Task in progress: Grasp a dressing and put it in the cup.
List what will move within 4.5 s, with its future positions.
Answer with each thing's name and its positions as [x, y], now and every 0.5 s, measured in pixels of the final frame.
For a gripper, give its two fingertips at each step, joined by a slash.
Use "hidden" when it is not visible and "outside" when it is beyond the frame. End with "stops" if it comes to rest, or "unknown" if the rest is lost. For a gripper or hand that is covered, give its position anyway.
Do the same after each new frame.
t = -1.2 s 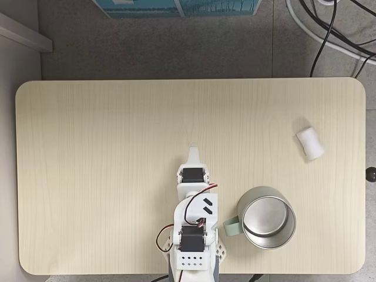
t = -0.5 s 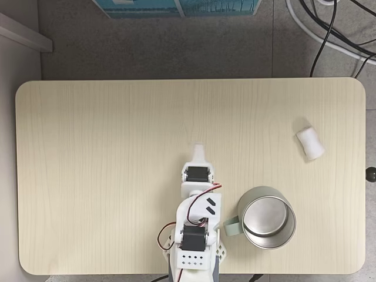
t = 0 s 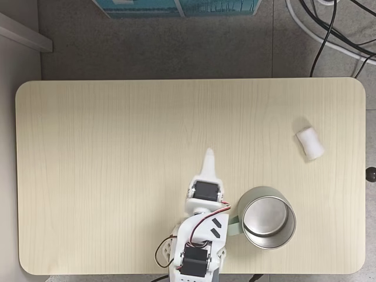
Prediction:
white rolled gauze dressing: [310, 143] [310, 143] [310, 143] [314, 139] [312, 145] [313, 151] [301, 186] [283, 213] [271, 223] hidden
white robot gripper: [210, 148]/[209, 151] [295, 132]/[291, 137] [332, 125]/[313, 147] [332, 126]/[309, 148] [321, 137]/[308, 149] [319, 145]/[310, 156] [303, 181]/[296, 192] [283, 208]/[277, 219] [272, 211]/[265, 229] [274, 197]/[264, 227]

